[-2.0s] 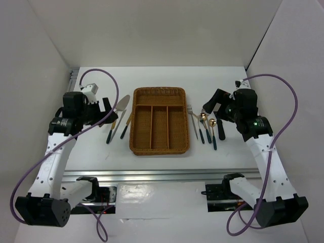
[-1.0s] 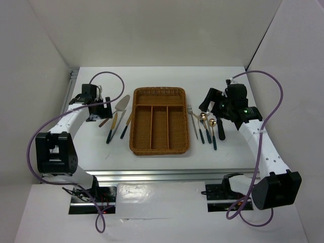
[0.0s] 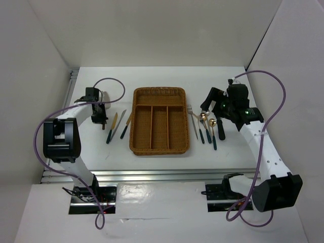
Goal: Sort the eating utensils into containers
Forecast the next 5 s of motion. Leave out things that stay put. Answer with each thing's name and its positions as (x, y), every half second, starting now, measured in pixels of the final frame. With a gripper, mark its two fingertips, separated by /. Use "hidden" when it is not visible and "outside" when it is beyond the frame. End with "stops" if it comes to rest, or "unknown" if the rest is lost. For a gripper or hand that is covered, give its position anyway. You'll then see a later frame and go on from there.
cake server with wooden handle: (105, 109) (113, 100) (140, 79) (155, 88) (156, 96) (159, 98) stops
metal spatula with black handle: (218, 119) (218, 119) (218, 119) (218, 119) (218, 119) (218, 119) (218, 119) (218, 119) (219, 119) (225, 117) (220, 101)
robot's left gripper: (105, 123)/(105, 123) (105, 109)/(105, 109) (125, 89)/(125, 89) (136, 88)/(136, 88) (140, 94)/(140, 94) (145, 94)/(146, 98) (144, 85)/(150, 97) (126, 72)/(141, 78) (124, 82)/(139, 87) (128, 83)/(142, 88) (149, 89)/(156, 96)
robot's right gripper: (202, 106)/(217, 111) (205, 107)/(220, 114) (211, 111)/(227, 119) (217, 108)/(233, 117) (217, 106)/(233, 116) (214, 109)/(230, 117) (216, 117)/(231, 124) (217, 124)/(229, 129) (218, 130)/(226, 133) (218, 129)/(223, 131) (217, 104)/(221, 108)

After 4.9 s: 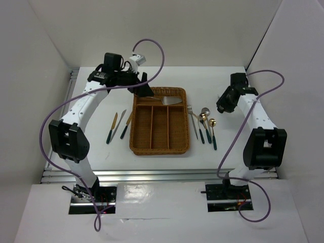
metal spatula with black handle: (223, 101) (201, 102) (192, 93) (188, 104) (188, 106) (203, 112) (209, 114) (209, 114) (208, 113) (207, 109) (194, 106)
robot's left gripper: (146, 88)/(154, 94) (164, 96)/(170, 101) (168, 98)/(173, 99) (163, 94)/(167, 93) (156, 92)/(160, 92) (158, 99)/(162, 100) (156, 102)/(161, 103) (156, 103)/(161, 104) (156, 106)/(161, 106) (157, 102)/(163, 101) (162, 93)/(170, 89)
robot's right gripper: (218, 106)/(223, 110) (199, 101)/(204, 104) (199, 80)/(203, 84) (192, 81)/(196, 83) (183, 79)/(183, 79) (196, 86)/(203, 89) (196, 102)/(210, 105) (196, 109)/(208, 110) (200, 109)/(206, 109) (199, 107)/(205, 108) (187, 97)/(193, 97)

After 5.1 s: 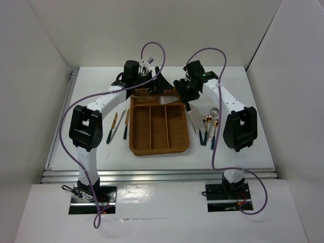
metal spatula with black handle: (189, 105) (185, 105) (182, 107) (179, 107) (177, 107) (174, 105) (171, 107) (164, 96) (160, 90) stops
robot's left gripper: (165, 92)/(173, 87) (167, 90)/(176, 85) (161, 93)/(169, 88) (147, 86)/(154, 81) (158, 89)/(165, 85) (162, 88)/(167, 84) (165, 87)/(166, 86) (143, 84)/(144, 83) (144, 81)/(145, 79) (139, 82)/(140, 80) (140, 82)/(141, 80)
robot's right gripper: (181, 101)/(187, 100) (176, 101)/(183, 101) (173, 104)/(179, 103) (175, 101)/(181, 100) (169, 102)/(174, 102) (165, 99)/(171, 98) (163, 101)/(169, 101) (175, 89)/(192, 90) (190, 95)/(207, 97) (192, 98)/(208, 101) (191, 100)/(208, 103)

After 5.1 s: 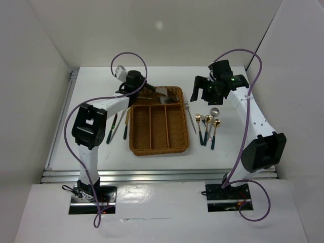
metal spatula with black handle: (157, 91) (152, 95) (153, 100) stops
gold spoon with green handle: (215, 134) (215, 134) (215, 134) (215, 134) (215, 134) (215, 134) (212, 117) (192, 102) (173, 116) (175, 128) (172, 130)
robot's left gripper: (142, 81)/(144, 78) (134, 90)/(144, 79) (107, 79)/(120, 70) (100, 111)/(115, 106) (103, 117)/(118, 113) (104, 117)/(119, 113) (106, 116)/(120, 113) (104, 119)/(117, 114) (101, 123)/(114, 117) stops
robot's right gripper: (191, 100)/(208, 104) (192, 101)/(208, 105) (194, 108)/(210, 113) (204, 134)/(215, 139) (210, 137)/(218, 142) (209, 144)/(214, 147) (212, 141)/(214, 142) (188, 111)/(191, 111) (174, 131)/(176, 131) (176, 141)/(179, 141) (162, 117)/(178, 119)

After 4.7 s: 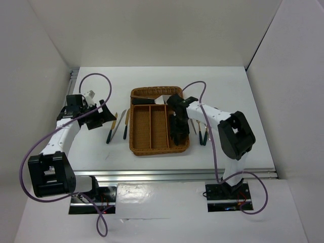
gold knife with green handle: (112, 128) (112, 128) (112, 128) (112, 128) (111, 128) (108, 128) (107, 106) (133, 118) (139, 126) (137, 128) (136, 129)
robot's left gripper: (102, 124)/(115, 118) (102, 124)/(115, 118) (95, 130)/(108, 124) (98, 135)/(110, 132) (101, 136)/(112, 135) (107, 134)/(107, 134) (108, 110)/(108, 110) (133, 124)/(133, 124) (138, 131)/(138, 131) (133, 123)/(148, 121) (132, 111)/(148, 109)
robot's right gripper: (171, 138)/(180, 138) (185, 110)/(200, 115) (201, 129)/(214, 136) (199, 129)/(212, 136) (200, 129)/(213, 136) (202, 128)/(215, 135) (203, 126)/(216, 133) (209, 123)/(221, 131) (209, 123)/(221, 130) (206, 131)/(217, 137) (205, 136)/(211, 138)

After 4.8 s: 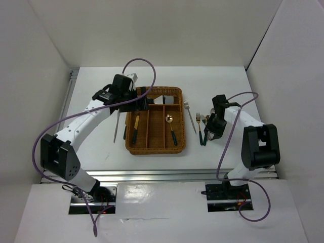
gold fork with green handle: (200, 129) (200, 129) (200, 129) (201, 129) (201, 123) (175, 123) (157, 127) (156, 131) stops
robot's left gripper: (133, 110)/(149, 108) (131, 113)/(147, 112) (129, 115)/(145, 113) (129, 117)/(145, 116) (126, 116)/(142, 115) (103, 114)/(117, 107) (95, 121)/(108, 113) (100, 123)/(114, 117) (105, 132)/(118, 129) (107, 135)/(117, 133) (113, 132)/(113, 132)
robot's right gripper: (206, 135)/(212, 139) (200, 133)/(206, 135) (200, 134)/(206, 135) (201, 135)/(204, 135) (201, 131)/(202, 131) (174, 108)/(175, 108) (158, 132)/(159, 132) (146, 131)/(162, 130) (160, 104)/(177, 107) (178, 101)/(195, 107) (181, 101)/(197, 107)

